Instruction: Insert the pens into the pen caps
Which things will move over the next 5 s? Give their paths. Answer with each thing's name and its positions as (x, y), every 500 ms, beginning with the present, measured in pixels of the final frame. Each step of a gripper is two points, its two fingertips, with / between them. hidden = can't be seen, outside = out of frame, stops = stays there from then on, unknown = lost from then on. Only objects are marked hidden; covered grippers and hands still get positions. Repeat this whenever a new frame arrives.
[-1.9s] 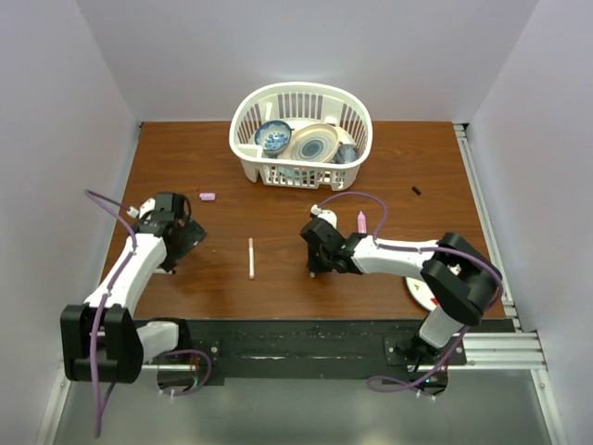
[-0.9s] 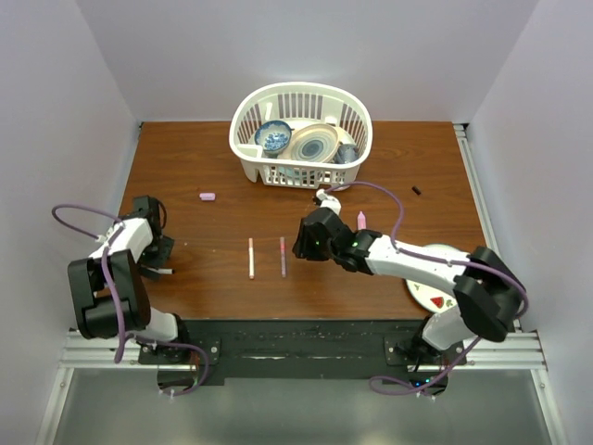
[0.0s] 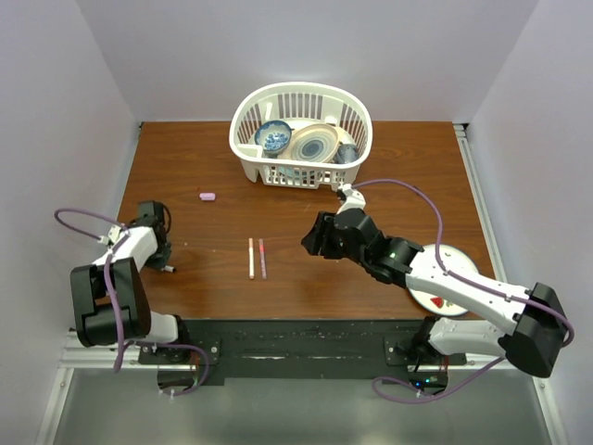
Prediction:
white marker with black tip: (158, 266) (204, 248) (243, 238) (262, 240) (264, 241) (264, 241) (257, 232) (246, 228) (242, 227) stops
robot's left gripper: (162, 267)/(162, 267) (202, 258)/(202, 258) (248, 239)/(248, 239) (263, 246)/(263, 246) (265, 247)/(268, 249) (269, 251)/(269, 251) (261, 239)/(262, 239) (249, 237)/(250, 238) (245, 236)/(246, 236) stops
robot's right gripper: (303, 241)/(318, 241) (298, 237)/(324, 236) (288, 231)/(310, 230) (265, 231)/(279, 229) (262, 230)/(263, 230) (260, 230)/(264, 229) (318, 196)/(338, 192) (400, 179)/(417, 189) (411, 174)/(426, 184) (411, 186)/(425, 195) (412, 186)/(424, 193)

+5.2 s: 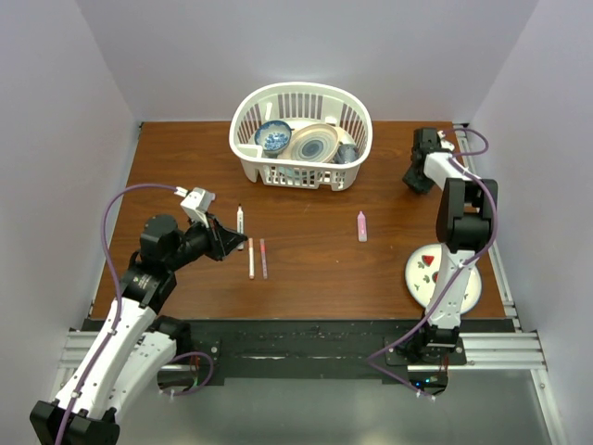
white marker with black tip: (240, 226) (239, 225) (231, 224) (225, 222) stops
robot's left gripper: (244, 235)/(245, 235) (243, 234)/(243, 235) (237, 232)/(238, 232) (231, 228)/(231, 229) stops
robot's right gripper: (412, 186)/(422, 191) (407, 188)/(415, 191) (348, 224)/(356, 219) (333, 260)/(336, 252) (333, 266)/(335, 257) (326, 257)/(336, 246) (336, 247)/(346, 251) (335, 252)/(342, 258) (335, 258)/(343, 263) (339, 260)/(342, 262) (334, 254)/(336, 255)

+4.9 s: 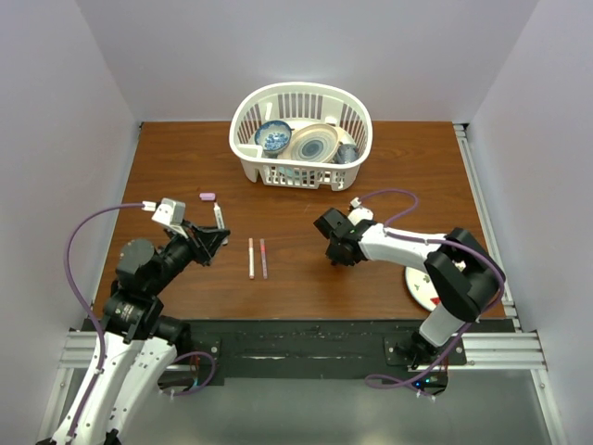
white marker with black tip: (221, 223) (231, 223) (252, 239) (271, 249) (271, 250) (270, 250) (270, 250) (270, 252) (270, 261) stops
small black pen cap: (334, 262) hidden hidden (295, 221) (281, 221) (274, 222) (271, 222) (273, 227) (272, 237) stops
robot's left gripper: (226, 229)/(227, 229) (236, 231)/(236, 232) (256, 251)/(256, 251) (275, 258)/(275, 259) (274, 260)/(274, 260) (274, 260)/(274, 260) (274, 260)/(274, 260) (274, 261)/(274, 261) stops
robot's right gripper: (336, 256)/(338, 257) (327, 252)/(329, 252) (319, 229)/(321, 229) (294, 212)/(296, 213) (281, 213)/(283, 213) (272, 216)/(274, 216) (269, 215)/(271, 216) (273, 220)/(275, 220) (269, 232)/(271, 231) stops

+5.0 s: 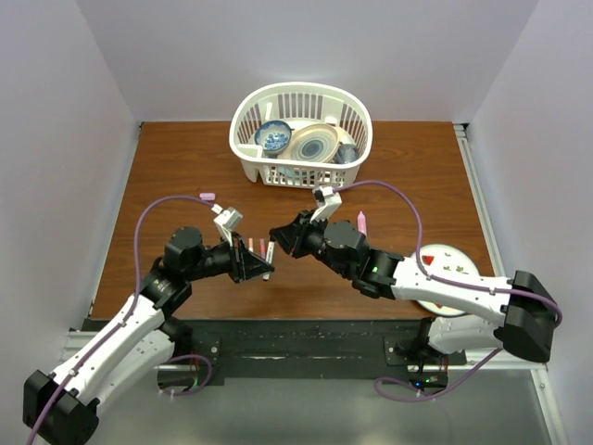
white marker with black tip: (269, 259) (268, 253) (263, 243) (260, 251) (260, 252) (261, 253) (261, 253) (262, 255) (268, 259) (273, 266) (279, 268)
small black pen cap: (272, 237) (270, 231) (264, 217) hidden hidden hidden hidden (263, 235) (270, 239) (277, 246) (283, 249)
robot's left gripper: (272, 265)/(272, 265) (271, 253)/(271, 254) (268, 251)/(268, 251) (267, 258)/(267, 259) (267, 259)/(267, 260) (266, 260)/(266, 260) (266, 260)/(267, 260) (267, 261)/(267, 262) (272, 264)/(273, 265) (276, 272)/(276, 272) (283, 273)/(283, 273)
robot's right gripper: (271, 233)/(273, 232) (271, 249)/(280, 246) (267, 236)/(283, 227) (240, 240)/(259, 225) (238, 238)/(254, 225) (251, 223)/(270, 212) (251, 223)/(264, 215) (252, 226)/(254, 224) (258, 233)/(260, 231) (266, 242)/(267, 241) (270, 245)/(272, 243)

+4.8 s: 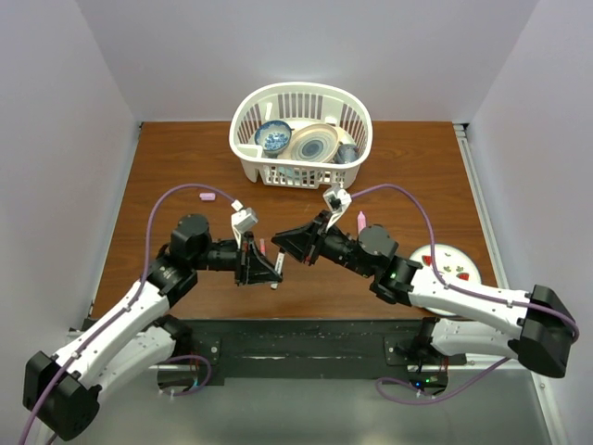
white marker with black tip: (279, 268) (281, 268) (282, 263) (277, 235) (275, 220) (279, 239) (283, 252) (286, 259) stops
small black pen cap: (283, 248) (284, 249) (286, 246) (281, 218) (278, 201) (280, 217) hidden hidden (281, 243) stops
robot's left gripper: (282, 273)/(282, 273) (283, 273)/(283, 273) (286, 264)/(286, 264) (284, 250)/(284, 250) (269, 213)/(269, 213) (280, 247)/(281, 247) (284, 260)/(284, 260) (272, 268)/(289, 264) (222, 206)/(238, 195) (205, 172)/(227, 176) (198, 171)/(213, 188)
robot's right gripper: (270, 244)/(272, 243) (272, 247)/(274, 246) (274, 243)/(275, 241) (285, 224)/(287, 222) (320, 220)/(338, 207) (331, 253)/(359, 246) (344, 261)/(374, 256) (338, 264)/(368, 261) (328, 265)/(357, 261) stops

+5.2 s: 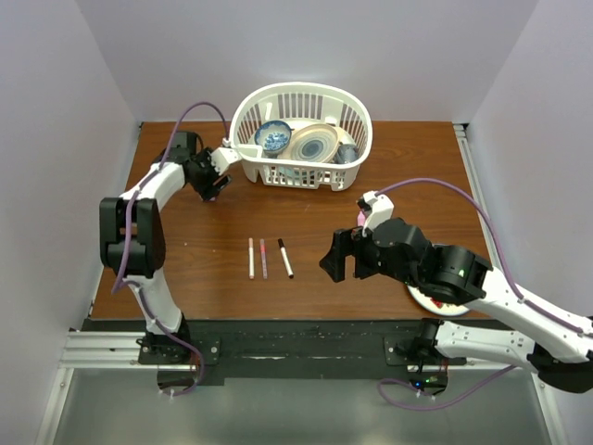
pink highlighter cap: (208, 197) hidden hidden hidden (232, 188) (238, 202) (237, 203) (242, 209) (252, 217) (263, 220) (261, 222)
pink highlighter: (361, 226) (361, 226) (361, 226) (361, 226) hidden (361, 226) (361, 226) (340, 239) (309, 257) (281, 255) (274, 255)
robot's left gripper: (206, 176)/(217, 193) (207, 188)/(215, 202) (207, 197)/(209, 201) (218, 191)/(222, 195) (234, 195)/(238, 197) (237, 205)/(241, 207) (236, 206)/(240, 208) (234, 206)/(238, 208) (251, 219)/(253, 221) (264, 220)/(265, 222) (263, 221)/(263, 224)
robot's right gripper: (321, 262)/(352, 252) (322, 259)/(352, 248) (329, 258)/(358, 247) (327, 271)/(356, 265) (355, 239)/(382, 238) (354, 231)/(376, 229) (355, 227)/(366, 226) (355, 244)/(359, 243) (307, 262)/(311, 261) (277, 258)/(279, 256) (272, 258)/(273, 256)

